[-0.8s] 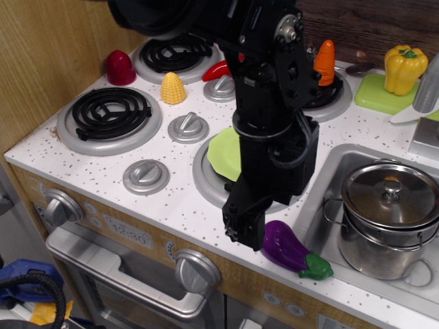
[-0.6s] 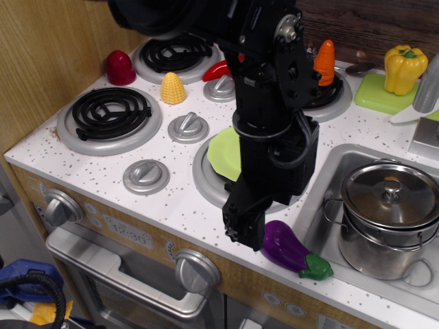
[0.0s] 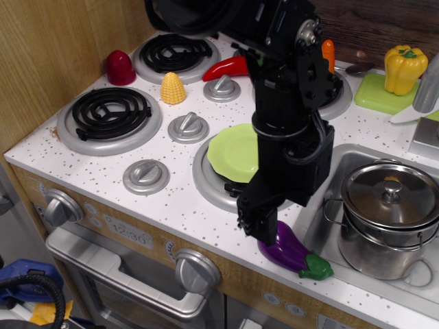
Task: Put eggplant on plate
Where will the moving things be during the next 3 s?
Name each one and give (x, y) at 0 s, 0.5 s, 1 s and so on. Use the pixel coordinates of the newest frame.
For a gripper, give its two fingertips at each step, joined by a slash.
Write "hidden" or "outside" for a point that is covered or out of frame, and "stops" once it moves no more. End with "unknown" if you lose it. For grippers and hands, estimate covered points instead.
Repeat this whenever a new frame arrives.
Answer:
purple toy eggplant: (292, 251) (292, 251) (292, 252) (292, 253) (294, 250) (287, 241) (279, 234)
black robot gripper: (270, 243)/(298, 206) (271, 256)/(297, 221) (271, 261)/(296, 227) (270, 266)/(296, 234) (273, 261)/(295, 235) (267, 250)/(287, 227) (259, 242)/(279, 219)

